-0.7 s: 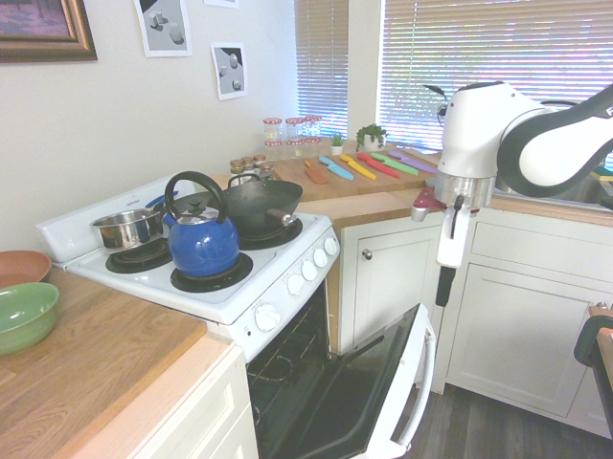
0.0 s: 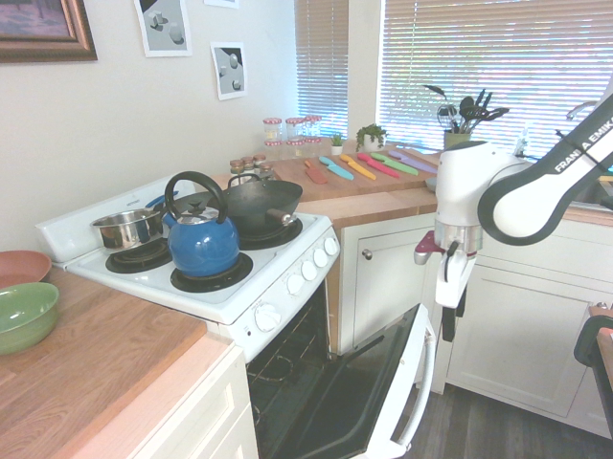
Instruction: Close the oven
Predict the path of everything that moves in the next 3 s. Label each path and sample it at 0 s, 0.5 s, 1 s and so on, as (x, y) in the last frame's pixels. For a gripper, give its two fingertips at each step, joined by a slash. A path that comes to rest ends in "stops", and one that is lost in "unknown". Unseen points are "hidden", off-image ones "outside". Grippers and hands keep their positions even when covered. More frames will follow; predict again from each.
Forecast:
white oven door: (356, 394) (356, 394) (356, 394) (355, 394) (348, 393) (329, 391) (303, 388)
robot gripper: (448, 340)/(460, 317) (451, 377)/(460, 350) (435, 395)/(445, 367) (419, 414)/(430, 385) (396, 420)/(410, 391) (355, 401)/(373, 374) (306, 369)/(325, 345)

